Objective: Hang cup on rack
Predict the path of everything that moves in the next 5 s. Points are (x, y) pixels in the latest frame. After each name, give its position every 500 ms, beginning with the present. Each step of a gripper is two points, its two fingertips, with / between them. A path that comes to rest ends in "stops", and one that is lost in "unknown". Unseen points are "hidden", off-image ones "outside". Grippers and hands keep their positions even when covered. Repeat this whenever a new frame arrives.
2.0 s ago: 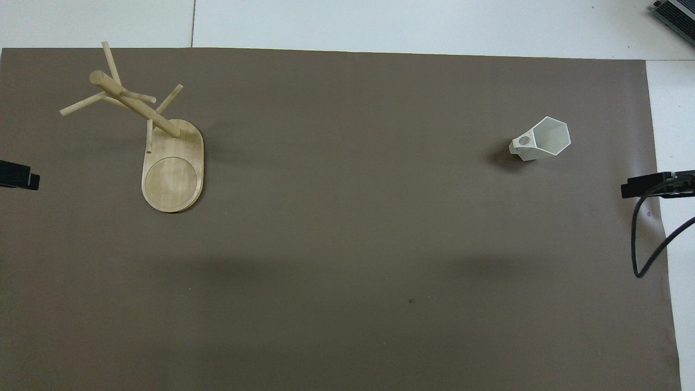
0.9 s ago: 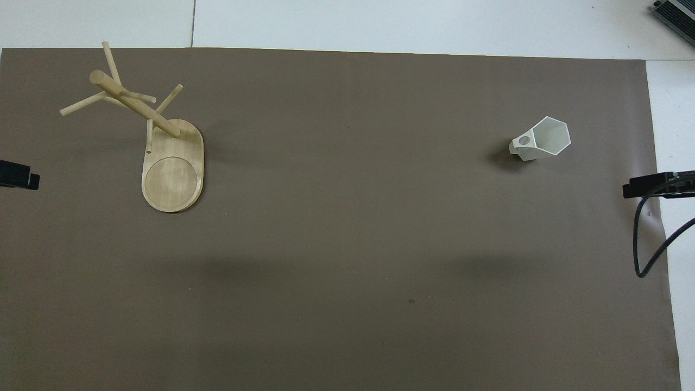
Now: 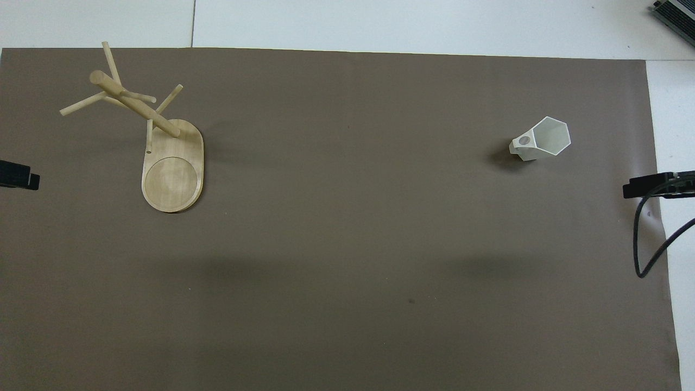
robot's right gripper: (683, 191)/(628, 192) (686, 188)/(631, 187) (655, 169)/(608, 168) (624, 149)/(582, 149) (608, 136)/(567, 136) (586, 138)/(549, 139) (592, 135)/(553, 136) (592, 133)/(558, 134) (584, 132)/(561, 133) (576, 131)/(558, 132) (565, 131)/(552, 131)

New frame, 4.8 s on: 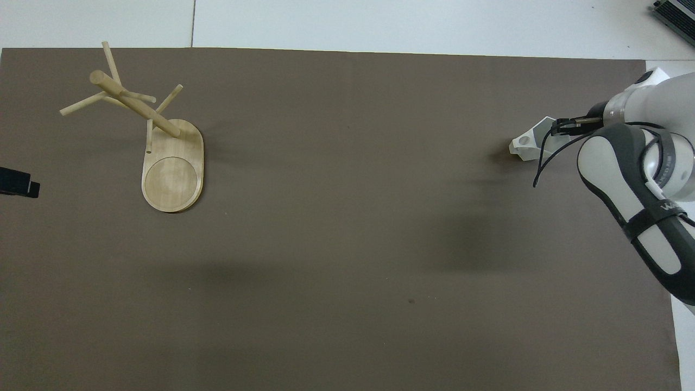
white hexagonal cup: (540, 139) (537, 138) (537, 137) (532, 133) (513, 130) (448, 119) (386, 108) (346, 90) (305, 90) (280, 137) (280, 148)
robot's left gripper: (32, 188)/outside (32, 189)/outside (32, 189)/outside (32, 189)/outside (32, 189)/outside (32, 189)/outside (55, 189)/outside (93, 189)/(39, 164) (145, 189)/(109, 143) (170, 186)/(145, 135) (200, 177)/(176, 129)
robot's right gripper: (567, 131)/(551, 131) (561, 131)/(556, 131) (559, 132)/(558, 132) (555, 127)/(554, 126) (529, 123)/(528, 123) (473, 113)/(472, 112) (411, 109)/(410, 108) (370, 94)/(369, 92) (326, 105)/(325, 104) (316, 144)/(314, 143) (314, 163)/(312, 163)

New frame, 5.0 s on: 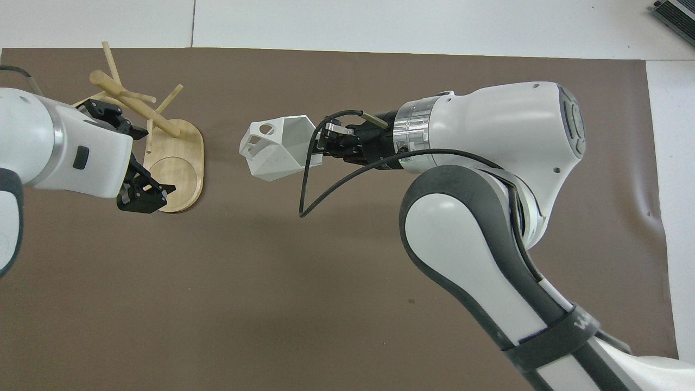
white hexagonal cup: (280, 148) (281, 167) (282, 172) (282, 168) (279, 158) (276, 155) (275, 157) (275, 158) stops
robot's left gripper: (200, 177)/(175, 129) (231, 198)/(212, 152) (254, 207)/(239, 161) (266, 207)/(253, 161) (269, 205)/(256, 159) (268, 204)/(256, 157) (267, 202)/(255, 154) (271, 201)/(259, 153) (273, 194)/(264, 159) stops
robot's right gripper: (314, 163)/(312, 162) (315, 170)/(313, 169) (315, 170)/(313, 170) (315, 161)/(314, 160) (312, 152)/(311, 151) (310, 155)/(308, 154) (309, 158)/(307, 157) (309, 158)/(307, 158) (309, 162)/(307, 161) (311, 163)/(306, 160) (334, 166)/(303, 154)

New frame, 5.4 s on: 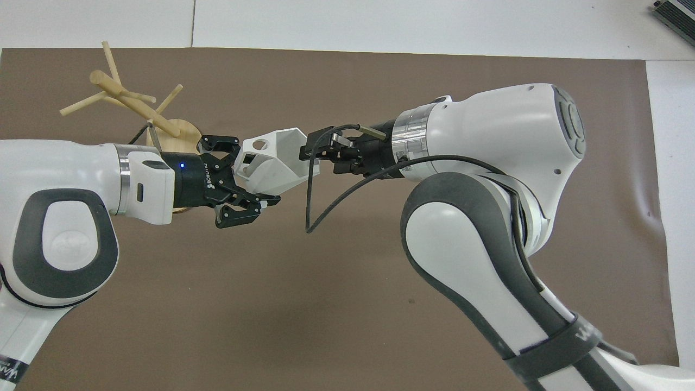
white hexagonal cup: (276, 162) (250, 160) (231, 155) (206, 139) (182, 123) (174, 112) (173, 108) (165, 105) (157, 104) stops
robot's left gripper: (262, 196)/(246, 165) (254, 197)/(233, 175) (231, 184)/(202, 168) (223, 169)/(191, 161) (201, 149)/(170, 148) (199, 139)/(167, 140) (193, 129)/(162, 132) (187, 128)/(156, 133) (181, 127)/(151, 135) (183, 128)/(154, 136) (183, 123)/(148, 133)
robot's right gripper: (349, 164)/(310, 148) (368, 154)/(327, 138) (482, 130)/(435, 130) (586, 136)/(542, 140) (670, 145)/(619, 144) outside/(637, 151) (657, 155)/(599, 161) (654, 173)/(596, 178) (647, 173)/(591, 178) (635, 173)/(579, 180) (639, 174)/(583, 180)

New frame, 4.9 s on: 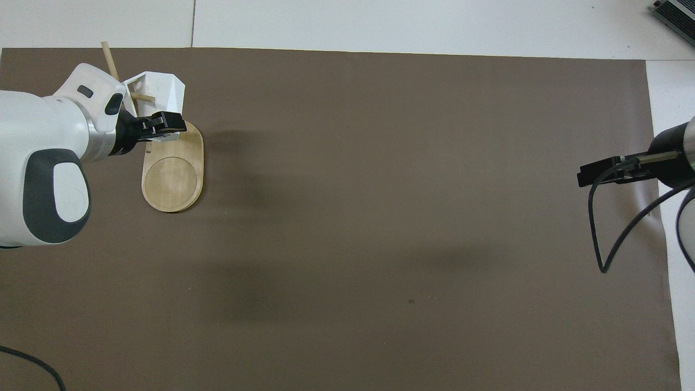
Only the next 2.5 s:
robot's left gripper: (182, 124)/(150, 133) (182, 120)/(142, 132) (140, 155)/(95, 157) (88, 158)/(34, 157) (56, 172)/outside (53, 175)/outside
robot's right gripper: (638, 174)/(582, 180) (654, 176)/(598, 179) (658, 176)/(602, 179) (666, 177)/(609, 179) (674, 176)/(617, 177) (682, 177)/(624, 178)

